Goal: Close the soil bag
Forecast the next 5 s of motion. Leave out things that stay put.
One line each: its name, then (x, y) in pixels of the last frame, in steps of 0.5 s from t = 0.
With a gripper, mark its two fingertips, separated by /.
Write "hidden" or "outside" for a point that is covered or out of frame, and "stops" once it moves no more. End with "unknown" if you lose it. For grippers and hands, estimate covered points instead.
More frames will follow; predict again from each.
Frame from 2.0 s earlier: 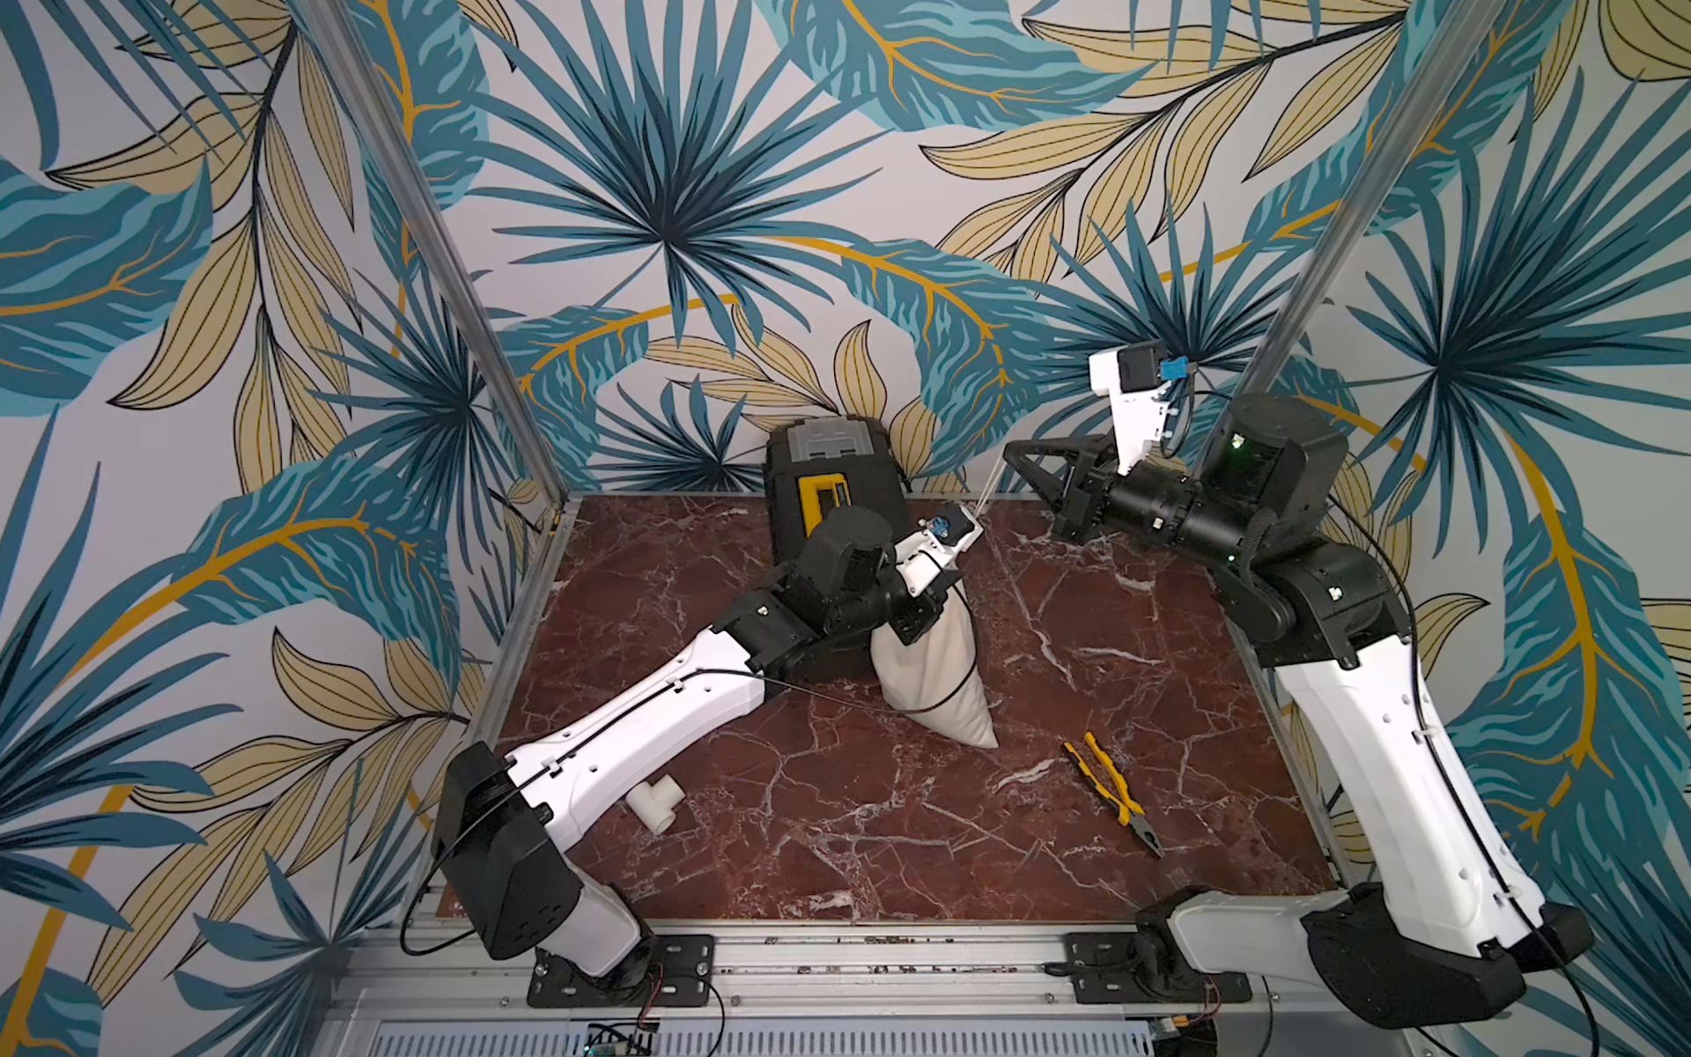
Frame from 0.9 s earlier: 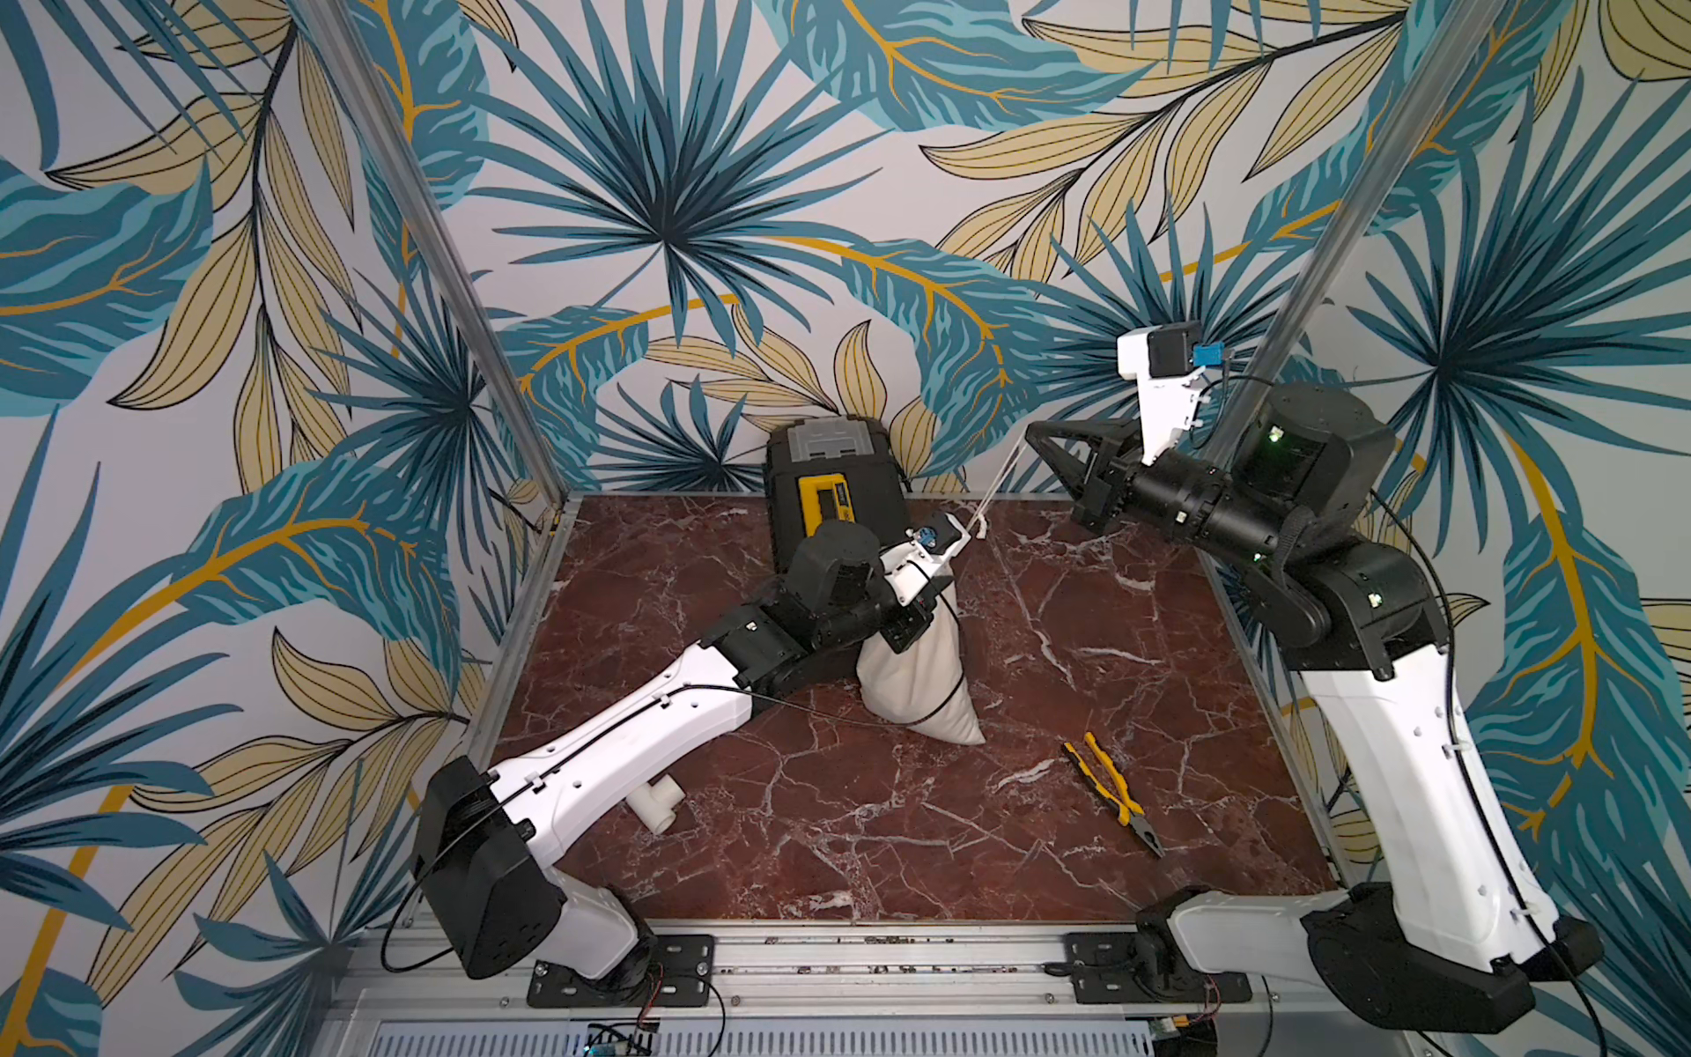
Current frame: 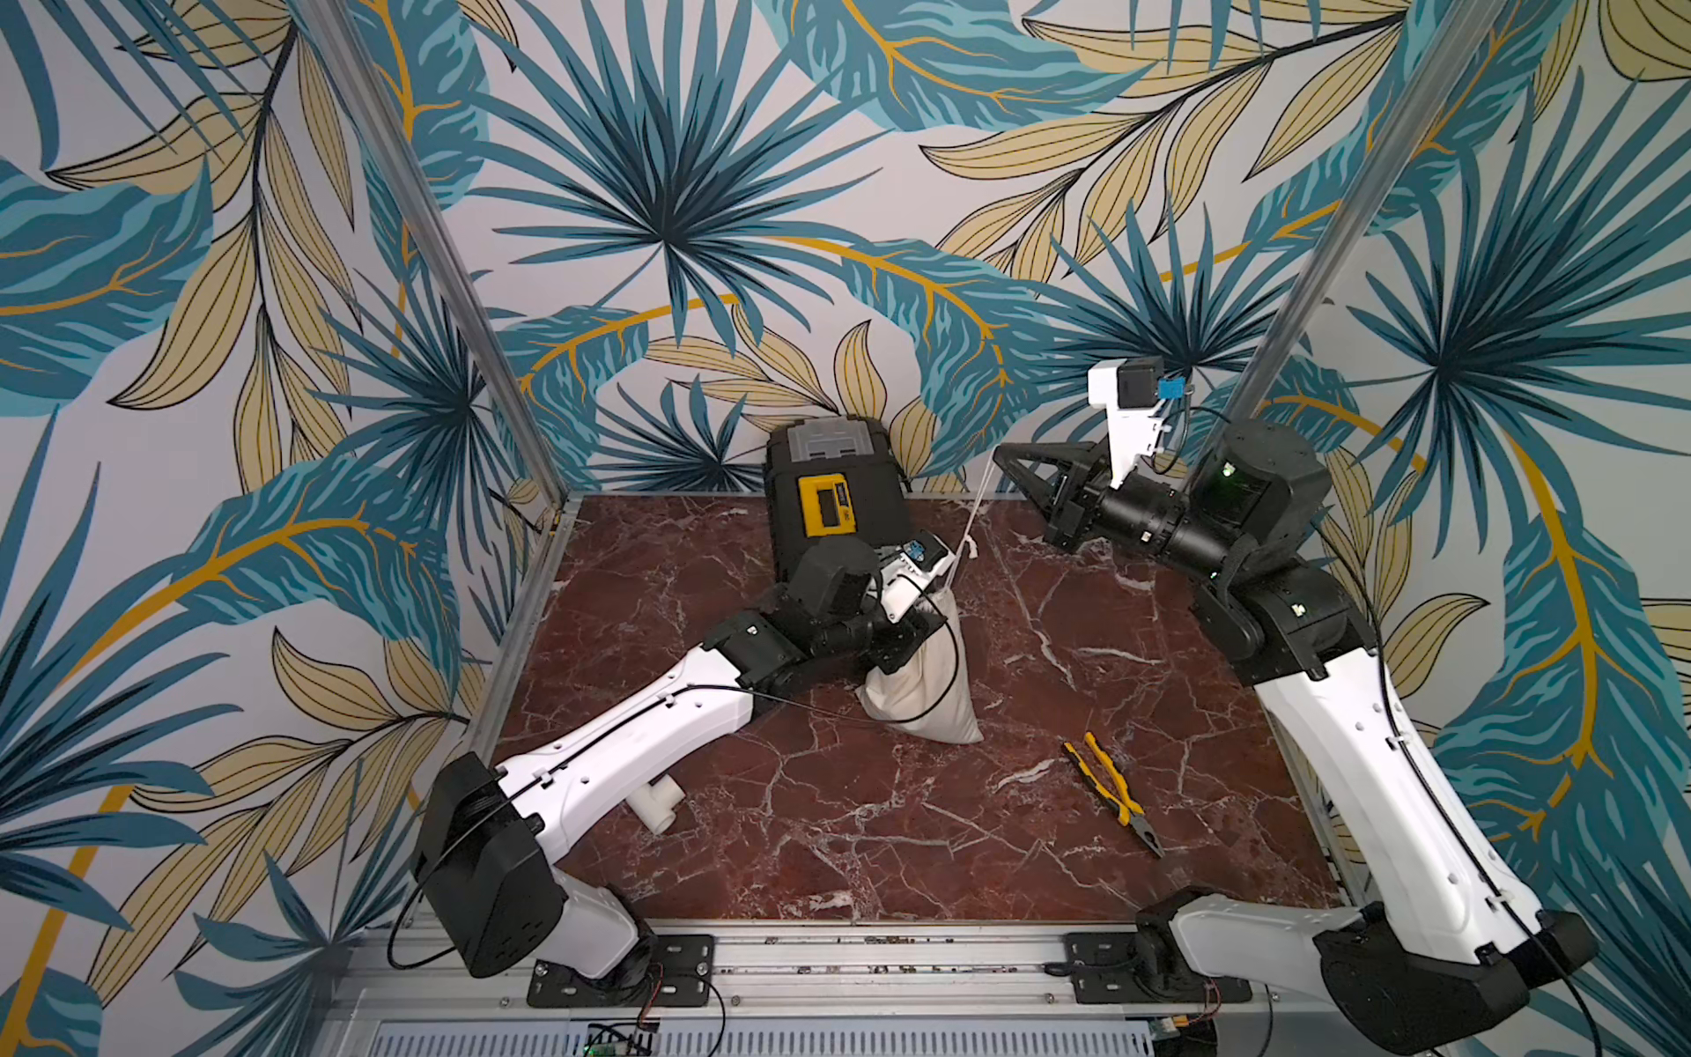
robot's left gripper: (916, 594)/(940, 619) (907, 545)/(944, 583) (944, 544)/(973, 590) (961, 550)/(987, 588) (970, 570)/(976, 578) (962, 575)/(965, 579) (960, 574)/(962, 578) (950, 586)/(953, 589) (943, 593)/(945, 596) (937, 597)/(942, 604) (931, 615)/(937, 625)

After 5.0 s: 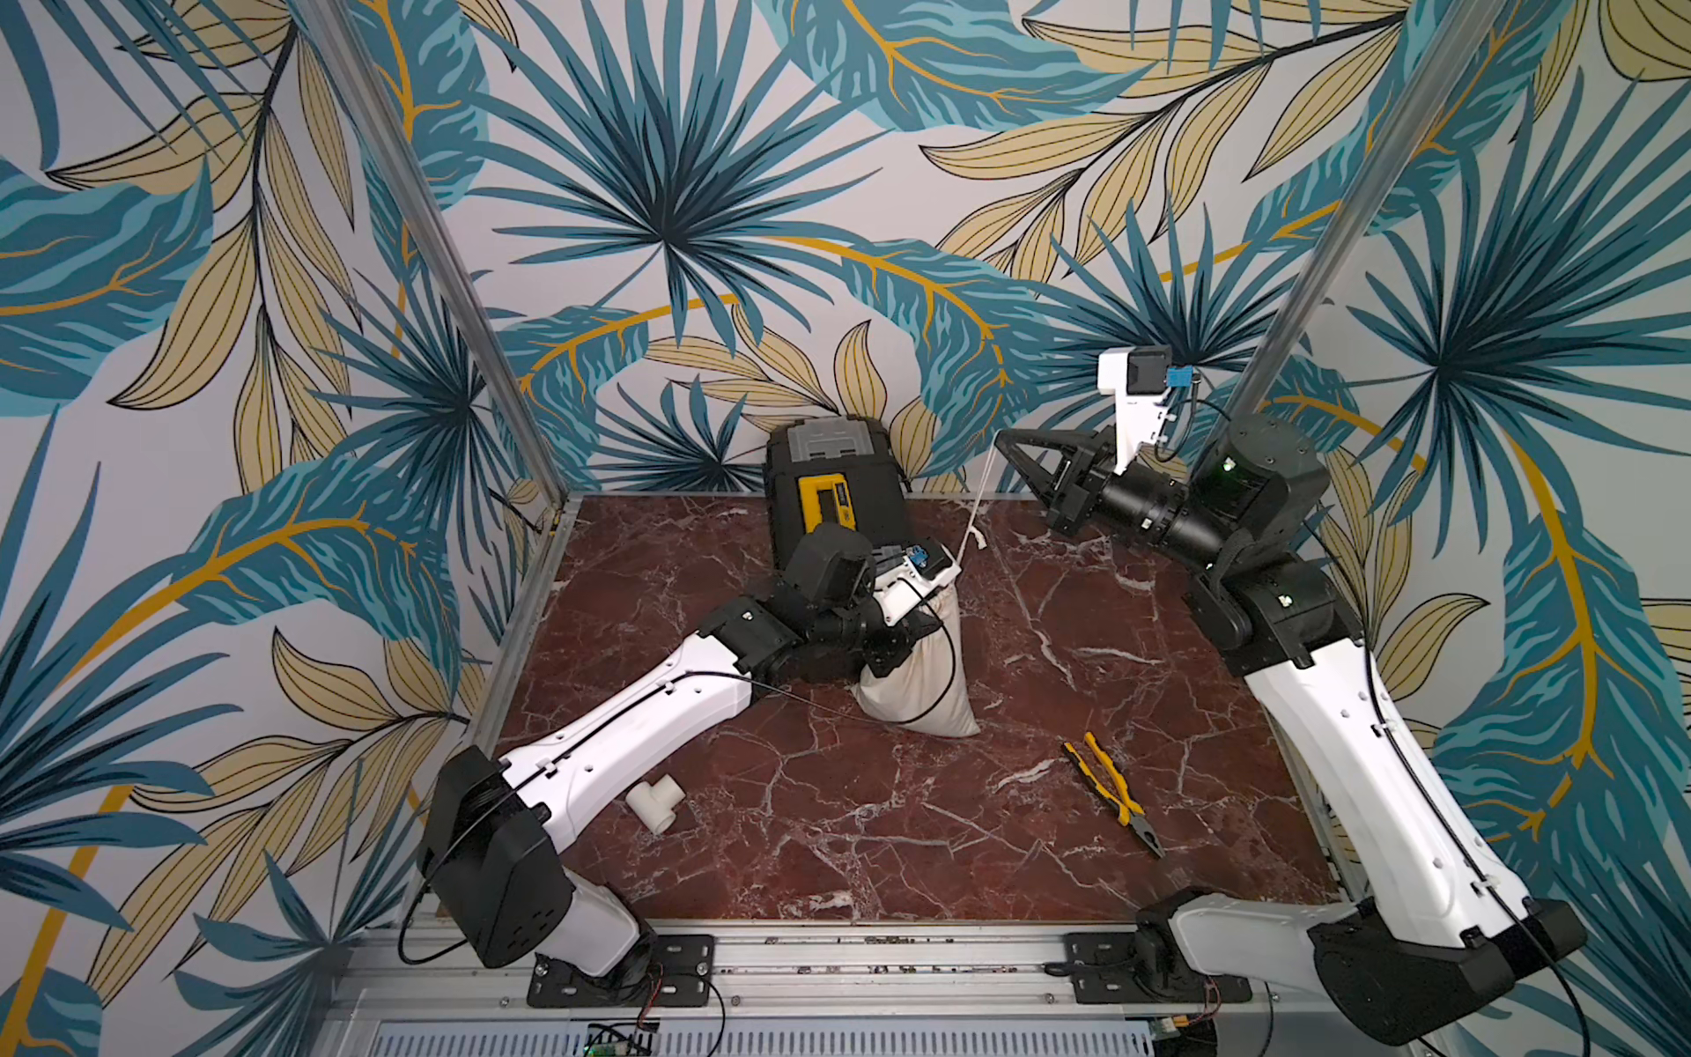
robot's right gripper: (1000, 436)/(1000, 436) (1013, 438)/(1013, 438) (1070, 475)/(1070, 475) (1028, 606)/(1028, 606) (990, 663)/(998, 662) (987, 643)/(1007, 636) (977, 644)/(1004, 613) (952, 672)/(970, 629) (939, 682)/(953, 635) (916, 688)/(925, 638) (904, 680)/(905, 674)

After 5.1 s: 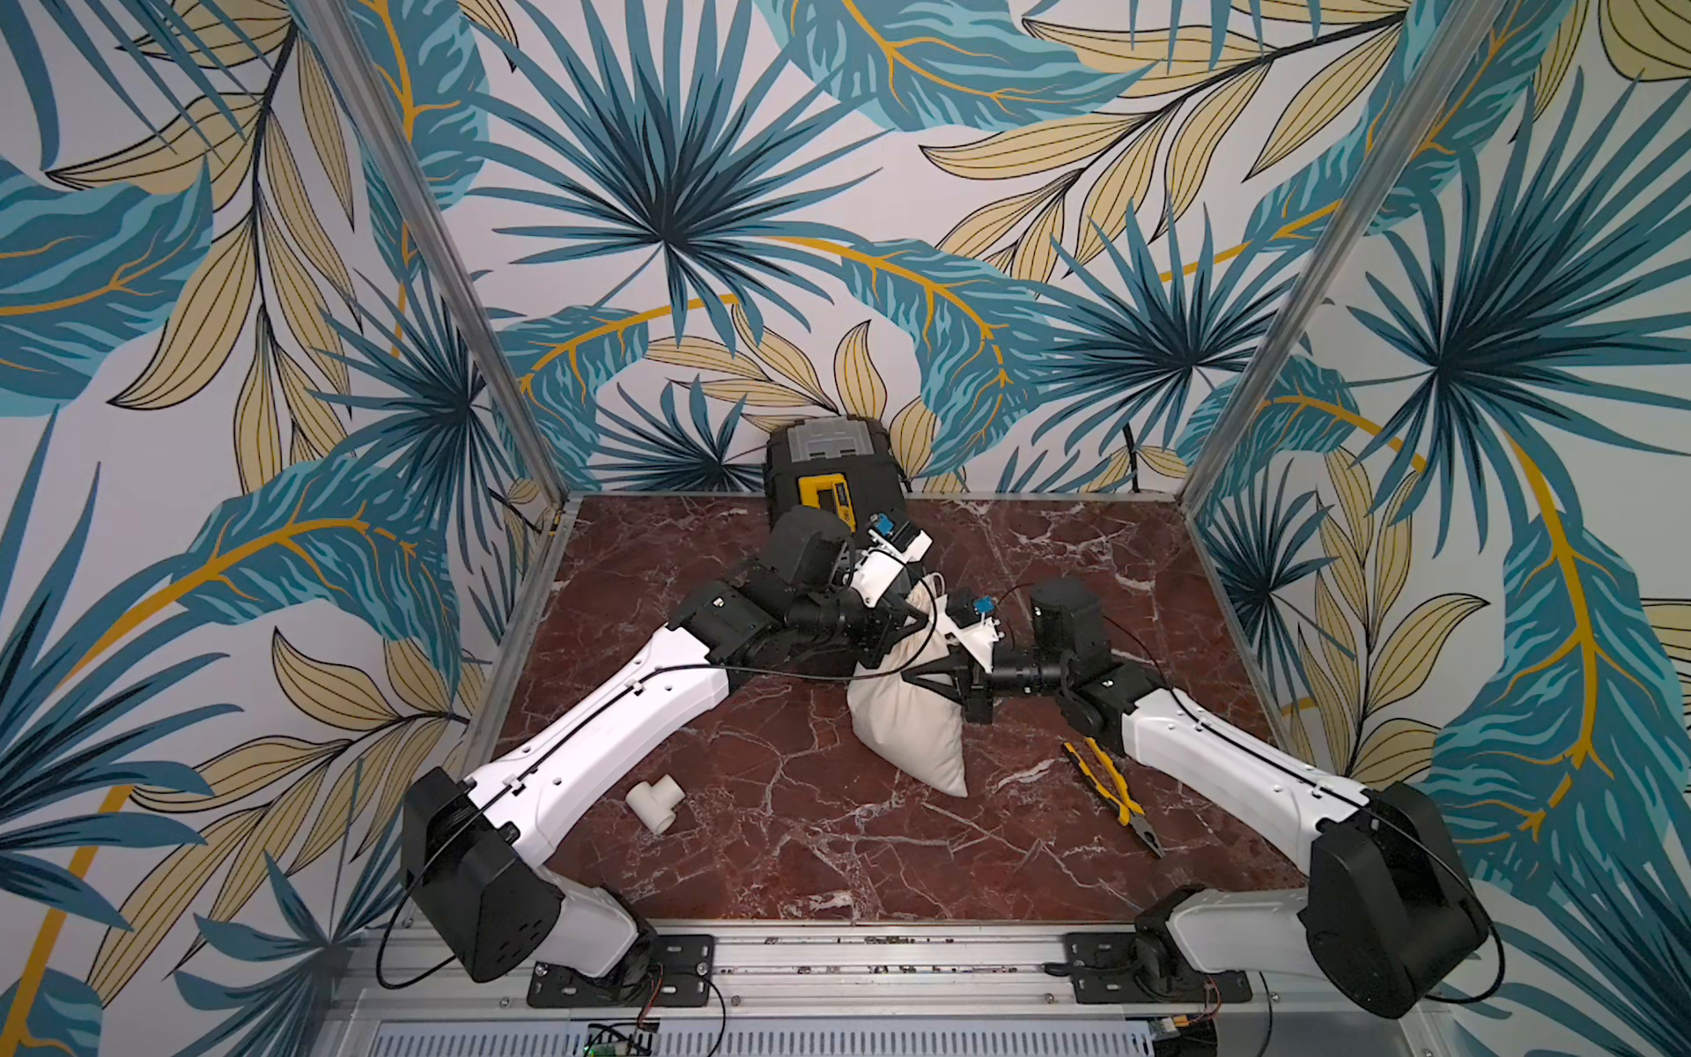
beige drawstring cloth bag: (906, 684) (912, 677) (925, 679) (976, 569) (1030, 502) (993, 521) (976, 568) (960, 575) stops
robot's left gripper: (920, 617)/(923, 619) (906, 612)/(910, 614) (832, 584)/(894, 604) (709, 575)/(787, 582) (703, 598)/(780, 598) (708, 609)/(783, 608) stops
robot's right gripper: (904, 676)/(904, 674) (914, 663)/(914, 662) (927, 654)/(927, 653) (986, 536)/(986, 535) (1021, 465)/(1022, 465) (994, 484)/(996, 484) (967, 546)/(968, 546) (934, 560)/(937, 559) (924, 570)/(961, 554) (937, 576)/(979, 559) (967, 582)/(1016, 554)

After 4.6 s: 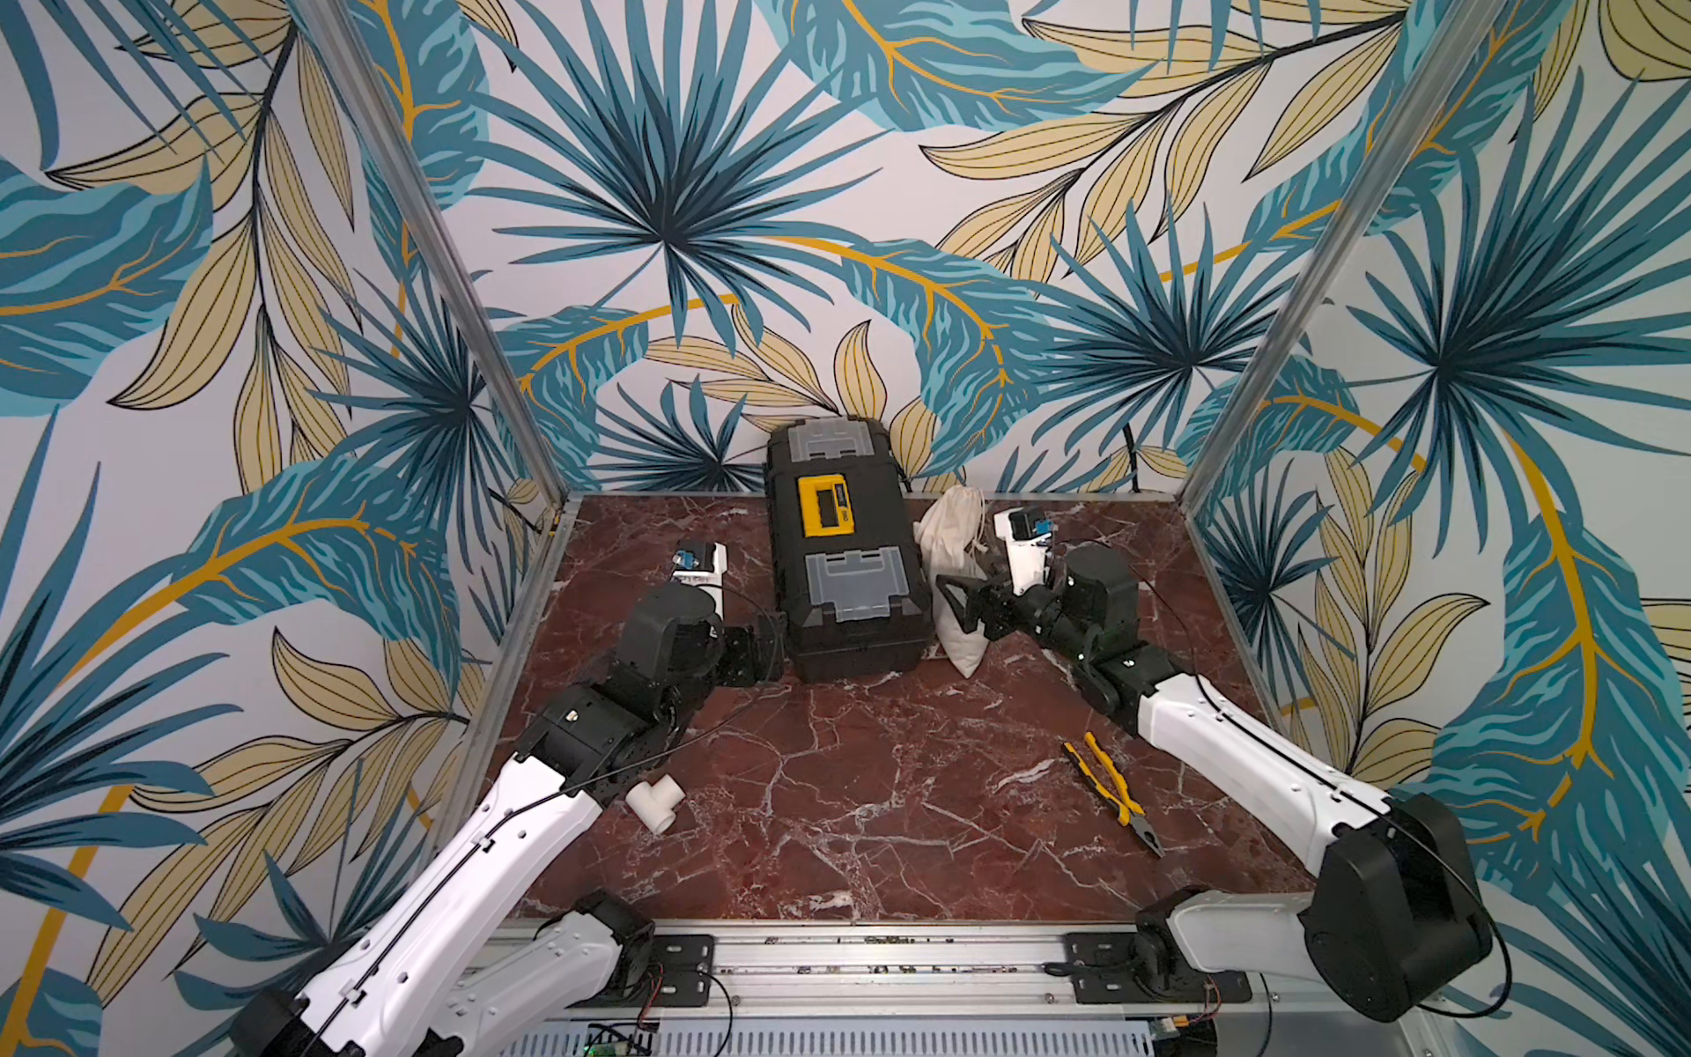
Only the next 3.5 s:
robot's left gripper: (708, 618)/(782, 619) (707, 619)/(782, 619) (664, 612)/(735, 598) (629, 608)/(697, 588) (628, 627)/(691, 610) (619, 644)/(685, 636) (630, 636)/(694, 636) (637, 632)/(701, 635)
robot's right gripper: (939, 579)/(981, 562) (972, 582)/(1022, 551) (1082, 523)/(1145, 511) (1155, 509)/(1215, 522) (1139, 599)/(1200, 614) (1131, 619)/(1193, 630) (1126, 618)/(1187, 630) (1106, 628)/(1170, 634)

